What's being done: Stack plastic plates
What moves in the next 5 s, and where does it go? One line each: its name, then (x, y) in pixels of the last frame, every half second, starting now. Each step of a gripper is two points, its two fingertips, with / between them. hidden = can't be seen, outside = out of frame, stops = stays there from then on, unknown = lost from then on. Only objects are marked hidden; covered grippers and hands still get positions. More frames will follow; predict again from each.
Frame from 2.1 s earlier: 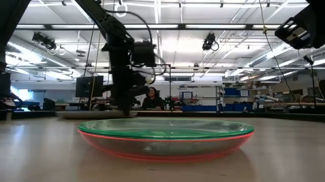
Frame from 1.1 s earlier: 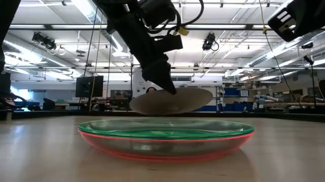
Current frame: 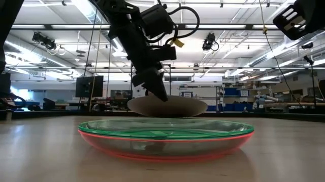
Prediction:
large beige plate: (168, 107) (167, 116) stops
dark green plate: hidden hidden hidden hidden hidden hidden hidden hidden (6, 114) (13, 114) (24, 115)
peach plate: hidden hidden hidden hidden hidden hidden hidden hidden (5, 99) (12, 99) (23, 98)
robot's left gripper: (166, 99)/(165, 100) (163, 92)/(163, 96) (142, 50)/(145, 38) (72, 4)/outside outside outside outside outside outside (61, 86)/(64, 90) (94, 67)/(95, 68)
robot's right gripper: outside/(313, 27) outside/(309, 29) (275, 50)/(266, 54) (220, 59)/(220, 60) (227, 70)/(227, 71) (231, 79)/(231, 78) (242, 92)/(241, 90) (242, 91)/(240, 90) (245, 92)/(242, 92) (256, 83)/(246, 81) (272, 89)/(261, 89)

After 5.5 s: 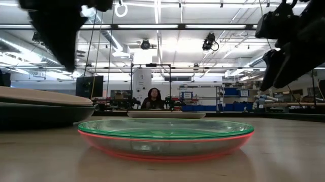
dark green plate: (35, 116) (35, 116) (36, 115) (42, 109) (48, 103) (85, 87) (135, 74) (169, 95) (167, 106) (165, 108) (166, 109)
peach plate: (35, 98) (35, 98) (36, 96) (43, 91) (51, 86) (85, 73) (133, 64) (167, 87) (166, 99) (165, 102) (166, 103)
robot's left gripper: (67, 67)/(72, 71) (61, 90)/(65, 99) (71, 101)/(82, 110) (51, 112)/(56, 126) (52, 119)/(53, 123) (93, 88)/(93, 91) (136, 76)/(136, 78) (163, 99)/(163, 101) (160, 106)/(160, 109) (161, 88)/(161, 93) (139, 48)/(140, 45)
robot's right gripper: (275, 88)/(263, 90) (298, 63)/(272, 71) (301, 64)/(273, 72) (294, 69)/(267, 75) (285, 72)/(261, 76) (264, 74)/(249, 76) (258, 75)/(242, 73) (264, 87)/(246, 82) (256, 90)/(242, 86) (251, 88)/(238, 84) (244, 69)/(229, 64)

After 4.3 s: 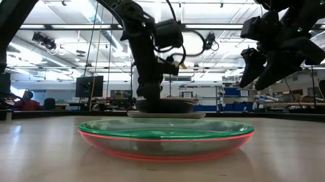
translucent green plate: (166, 134) (166, 134) (166, 134) (166, 134) (166, 134) (166, 134) (161, 134) (158, 133) (149, 120) (170, 85) (175, 88)
translucent red plate: (166, 143) (166, 143) (166, 143) (166, 143) (166, 143) (166, 143) (161, 142) (158, 141) (149, 126) (170, 88) (175, 90)
robot's left gripper: (159, 103)/(158, 109) (149, 63)/(151, 64) (123, 25)/(124, 20) (81, 24)/(77, 16) (100, 20)/(104, 15) (122, 18)/(125, 14) (122, 17)/(124, 11) (121, 17)/(124, 11) (121, 30)/(123, 28) (129, 46)/(131, 44) (119, 67)/(121, 62)
robot's right gripper: (256, 90)/(242, 87) (244, 73)/(231, 70) (242, 69)/(217, 63) (255, 55)/(218, 52) (248, 105)/(205, 90) (294, 132)/(226, 105) (279, 165)/(232, 140) (251, 159)/(220, 137) (211, 146)/(209, 145) (200, 92)/(200, 92) (187, 89)/(187, 89)

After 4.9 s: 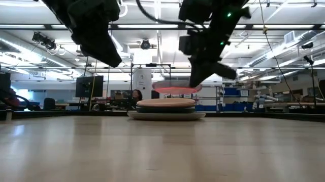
translucent green plate: (177, 86) (169, 98) (167, 100) stops
translucent red plate: (177, 88) (169, 100) (167, 102) stops
robot's left gripper: (119, 67)/(121, 62) (119, 65)/(121, 60) (119, 65)/(120, 60) (117, 65)/(118, 60) (119, 63)/(120, 58) (124, 61)/(126, 55) (124, 59)/(125, 58) (133, 46)/(132, 44) (137, 42)/(137, 42) (138, 39)/(139, 39) (116, 30)/(116, 30)
robot's right gripper: (192, 86)/(192, 86) (180, 99)/(180, 98) (179, 98)/(176, 93) (176, 82)/(178, 80) (176, 89)/(179, 90) (184, 103)/(188, 102) (174, 75)/(177, 76) (188, 70)/(190, 71) (193, 59)/(194, 61) (194, 60)/(195, 62) (210, 60)/(210, 62)

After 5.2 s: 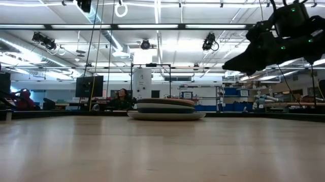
robot's left gripper: outside outside outside (85, 16)/(85, 15) (86, 48)/(86, 48) (86, 41)/(85, 40) (85, 50)/(85, 49) stops
robot's right gripper: (223, 65)/(222, 67) (228, 37)/(226, 41) (248, 26)/(245, 31) (247, 53)/(246, 57) (258, 45)/(257, 46) (270, 37)/(269, 39) stops

